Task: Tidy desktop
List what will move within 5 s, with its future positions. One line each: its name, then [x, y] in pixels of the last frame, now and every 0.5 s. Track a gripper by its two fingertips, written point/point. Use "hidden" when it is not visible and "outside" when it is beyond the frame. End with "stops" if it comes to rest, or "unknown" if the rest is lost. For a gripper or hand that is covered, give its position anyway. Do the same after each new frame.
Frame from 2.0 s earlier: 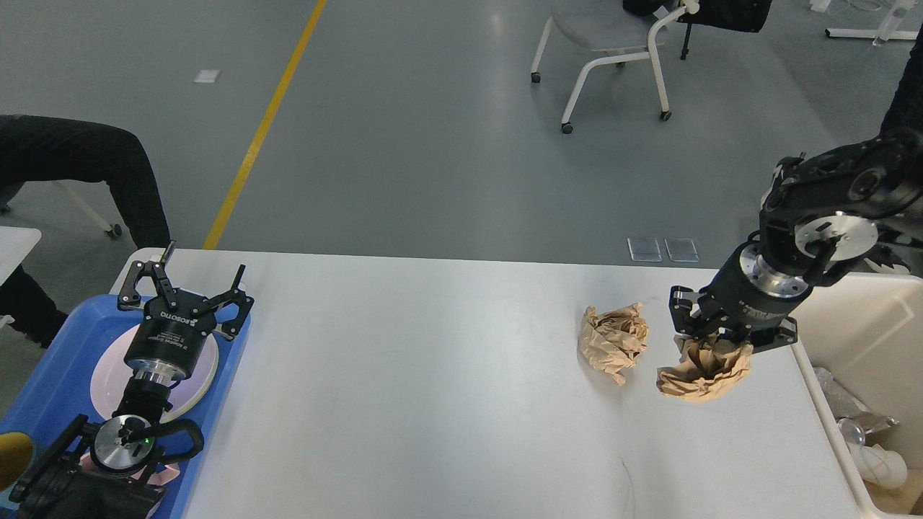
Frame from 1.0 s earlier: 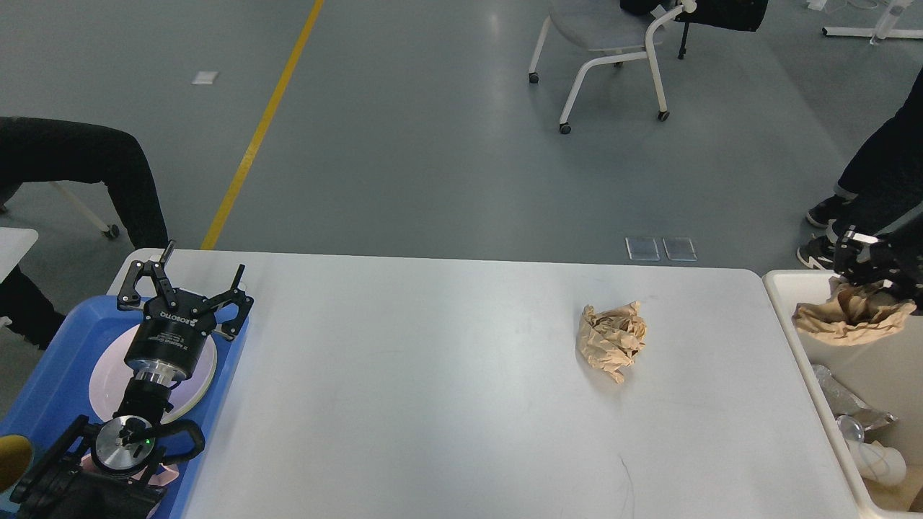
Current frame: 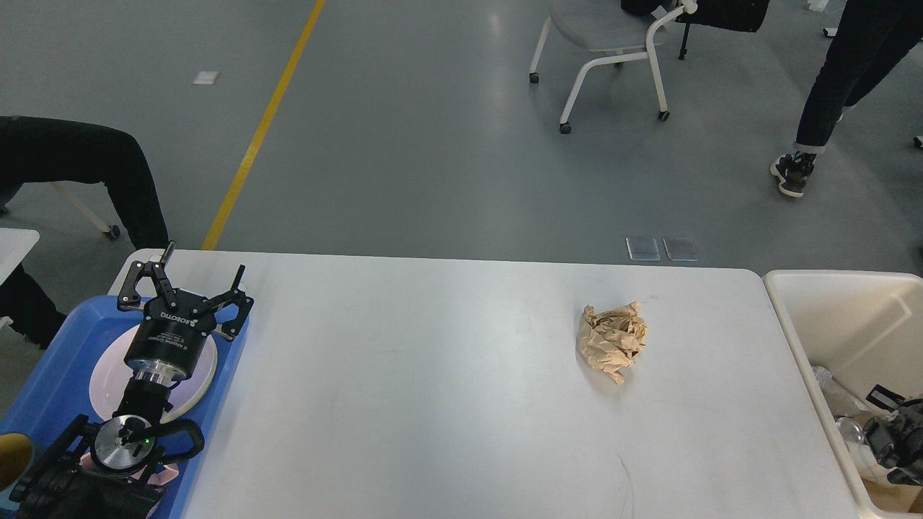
robot's right gripper: outside [914, 448]/[914, 448] [883, 417]/outside [902, 370]/outside [787, 272]/[859, 291] [744, 247]/[834, 248] [740, 257]/[837, 252] [720, 241]/[810, 238] [646, 263]/[714, 268] [601, 318]/[658, 326] [589, 345]/[643, 356]

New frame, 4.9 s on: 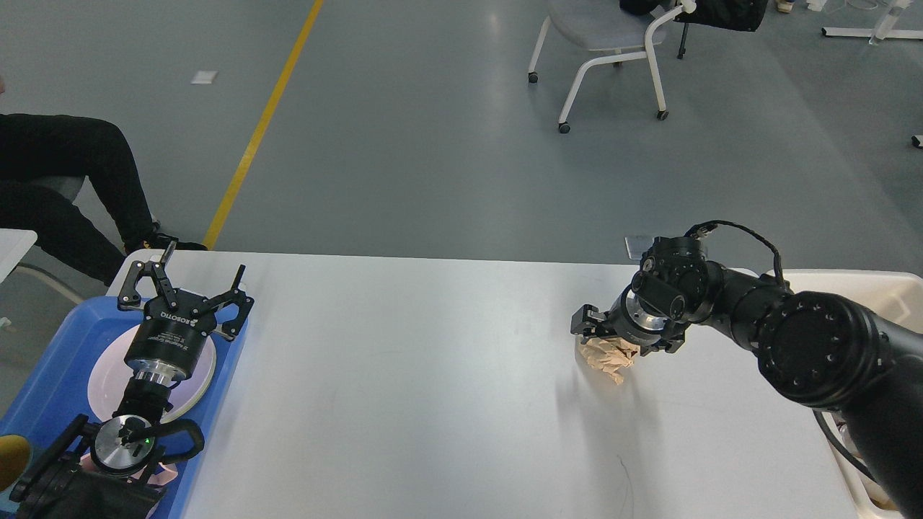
crumpled brown paper ball: [613, 340] [611, 336] [630, 335] [658, 327] [704, 285] [751, 247] [787, 232] hidden [917, 378] [901, 403] hidden
robot's right gripper: [588, 342]/[642, 352] [603, 347]/[620, 351] [630, 356]/[630, 356] [651, 353]/[651, 353] [708, 314]/[708, 314] [753, 278]/[753, 278] [785, 259]/[785, 259] outside outside [872, 426]/[896, 442] [866, 403]/outside

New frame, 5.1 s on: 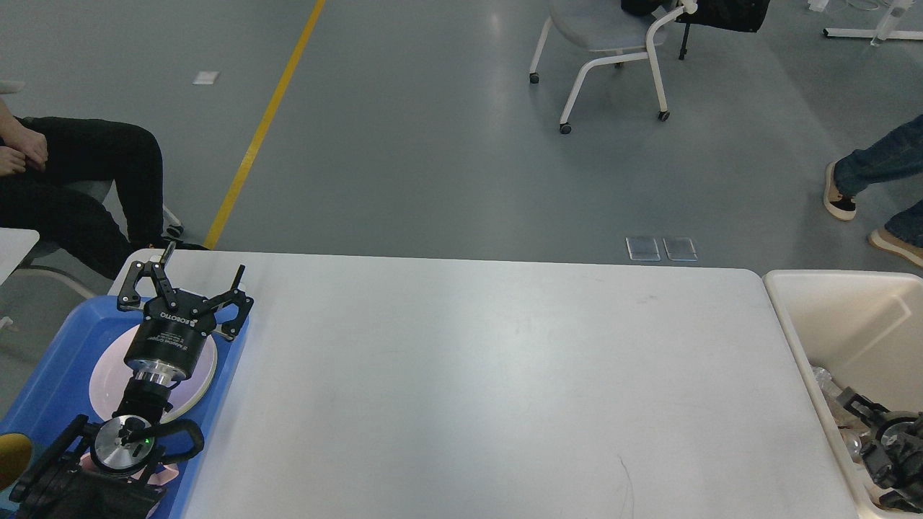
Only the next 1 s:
robot's right gripper: [866, 403]/outside [916, 301]/[916, 359] [841, 167]/[799, 220]

